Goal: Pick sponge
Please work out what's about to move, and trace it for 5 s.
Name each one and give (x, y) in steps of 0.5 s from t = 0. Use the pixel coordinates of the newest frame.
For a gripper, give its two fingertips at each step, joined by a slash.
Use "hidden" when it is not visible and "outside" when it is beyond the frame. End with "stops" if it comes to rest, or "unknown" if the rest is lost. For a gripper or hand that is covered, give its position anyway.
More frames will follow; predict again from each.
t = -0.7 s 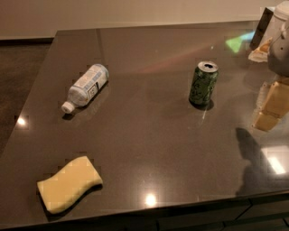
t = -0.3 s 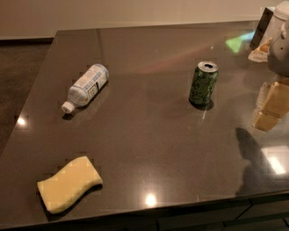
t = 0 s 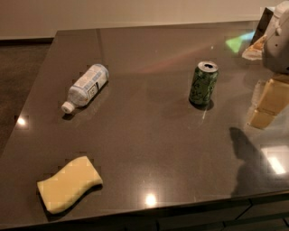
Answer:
yellow sponge: (70, 185) (70, 185) (70, 185) (70, 185) (70, 185) (70, 185) (70, 185) (70, 185) (68, 185) (67, 181) (69, 172)
robot gripper: (252, 128)/(243, 56) (223, 134)/(210, 57) (193, 146)/(172, 67) (163, 160)/(131, 82) (141, 175)/(99, 101) (126, 188)/(79, 120) (122, 194)/(74, 134) (117, 194)/(76, 144) (107, 187)/(82, 155) (97, 174)/(89, 159) (97, 159)/(92, 152)

